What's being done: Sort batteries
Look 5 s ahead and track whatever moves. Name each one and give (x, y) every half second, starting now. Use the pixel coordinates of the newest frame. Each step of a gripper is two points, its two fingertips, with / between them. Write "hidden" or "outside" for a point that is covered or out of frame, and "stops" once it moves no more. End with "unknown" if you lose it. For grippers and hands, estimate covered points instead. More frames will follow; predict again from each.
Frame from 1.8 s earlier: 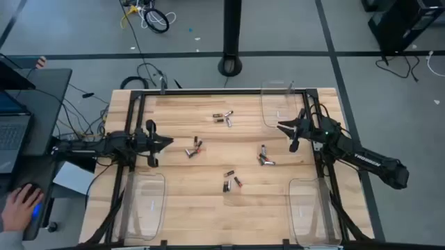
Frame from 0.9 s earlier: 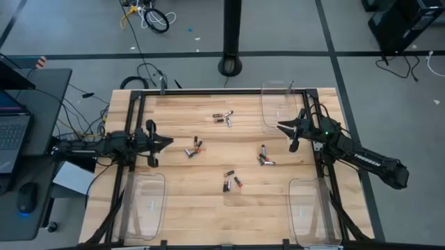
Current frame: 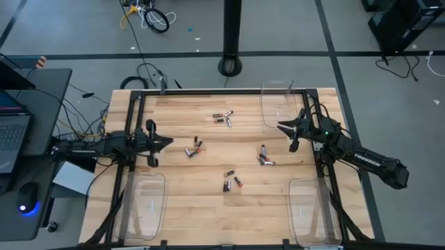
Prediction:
black and copper battery: (195, 141) (195, 141) (195, 141) hidden hidden hidden hidden hidden hidden (241, 118) (240, 118)
robot's left gripper: (174, 140)/(174, 141) (175, 140)/(175, 141) (187, 146)/(188, 146) (193, 140)/(194, 141) (191, 139)/(196, 142) (193, 137)/(199, 140) (193, 138)/(197, 140) (198, 131)/(199, 133) (228, 112)/(228, 114) (241, 115)/(241, 117) (241, 115)/(241, 116)

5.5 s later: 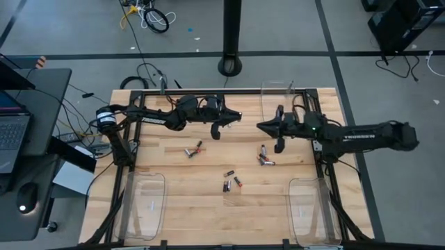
black and copper battery: (240, 117) (239, 118) (239, 119) (239, 119) (238, 119) (257, 106) hidden hidden hidden hidden hidden
robot's left gripper: (241, 114)/(240, 116) (240, 117)/(240, 119) (240, 117)/(239, 118) (240, 117)/(239, 119) (240, 115)/(239, 120) (237, 112)/(236, 118) (230, 110)/(230, 116) (225, 116)/(225, 122) stops
robot's right gripper: (256, 126)/(256, 124) (241, 124)/(242, 118) (238, 126)/(239, 119) (235, 122)/(236, 119) (236, 120)/(237, 117) (257, 108)/(258, 106) (270, 115)/(272, 114) (271, 120)/(272, 118) (270, 118)/(271, 117) stops

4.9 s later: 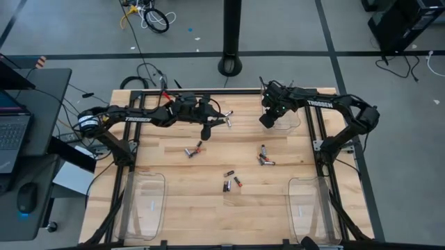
robot's left gripper: (225, 116)/(225, 122) (225, 116)/(225, 122) (222, 117)/(222, 121) (212, 129)/(212, 129) (207, 140)/(207, 140) (207, 146)/(207, 147) (209, 144)/(209, 145) (203, 137)/(203, 137) (196, 133)/(196, 133) stops
robot's right gripper: (269, 117)/(271, 115) (271, 115)/(274, 112) (268, 108)/(268, 108) (257, 132)/(257, 131) (249, 147)/(249, 147) (248, 146)/(249, 145) (240, 134)/(241, 133) (233, 122)/(234, 121) (234, 122)/(235, 121) (229, 123)/(232, 119) (228, 123)/(232, 120)

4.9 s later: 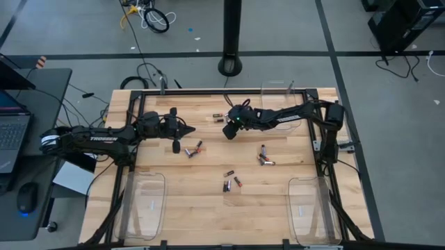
silver battery: (229, 122) hidden hidden hidden hidden hidden hidden (295, 191) (297, 192) hidden hidden
clear plastic container: (313, 211) (313, 211) (313, 211) (313, 211) (313, 211) (313, 211) (313, 211) (313, 211) (313, 211) (309, 205) (308, 203)
robot's right gripper: (228, 123)/(232, 119) (228, 123)/(232, 120) (230, 125)/(231, 123) (237, 128)/(238, 126) (269, 172)/(269, 170) (296, 180)/(296, 177) (293, 176)/(294, 174) (296, 194)/(296, 191) (298, 194)/(298, 191) (293, 187)/(293, 184) (292, 186)/(293, 183)

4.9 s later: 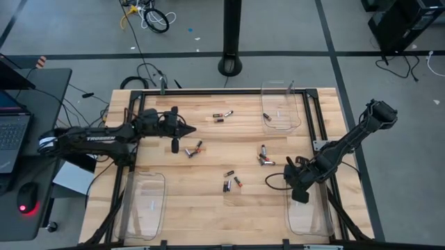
silver battery: hidden hidden hidden hidden hidden hidden (300, 209) (300, 217) (301, 222) stops
robot's left gripper: (196, 129)/(196, 130) (190, 131)/(190, 131) (188, 129)/(188, 129) (187, 129)/(187, 129) (187, 129)/(187, 129) (188, 128)/(188, 128) (187, 127)/(187, 127) (188, 128)/(188, 129) (190, 136)/(190, 137) (200, 147)/(200, 147) (219, 157)/(219, 158)
robot's right gripper: (292, 186)/(292, 183) (295, 191)/(295, 188) (296, 195)/(296, 192) (299, 203)/(299, 200) (300, 203)/(300, 200) (301, 203)/(301, 199) (307, 195)/(307, 192) (286, 169)/(286, 169) (254, 158)/(254, 158) (250, 151)/(250, 150) (250, 138)/(250, 138)

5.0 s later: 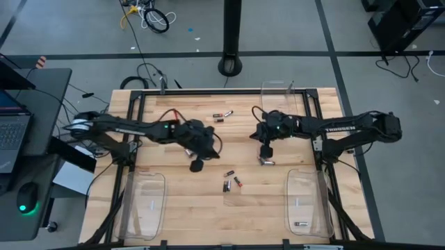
red and black battery: (238, 182) (238, 182) (238, 182) (238, 182) (238, 182) (238, 182) hidden hidden hidden (188, 164) (156, 181)
robot's left gripper: (219, 157)/(219, 158) (232, 172)/(232, 173) (237, 177)/(235, 179) (241, 179)/(237, 184) (242, 180)/(238, 185) (241, 179)/(237, 184) (240, 178)/(238, 180) (244, 169)/(243, 171) (225, 159)/(224, 161) (186, 164)/(186, 166) (151, 184)/(151, 187)
robot's right gripper: (250, 138)/(250, 138) (257, 130)/(257, 130) (261, 125)/(261, 124) (261, 125)/(261, 124) (261, 125)/(261, 124) (261, 125)/(261, 124) (261, 125)/(261, 124) (262, 124)/(262, 123) (262, 126)/(262, 125) (255, 128)/(255, 128) (250, 131)/(250, 131)

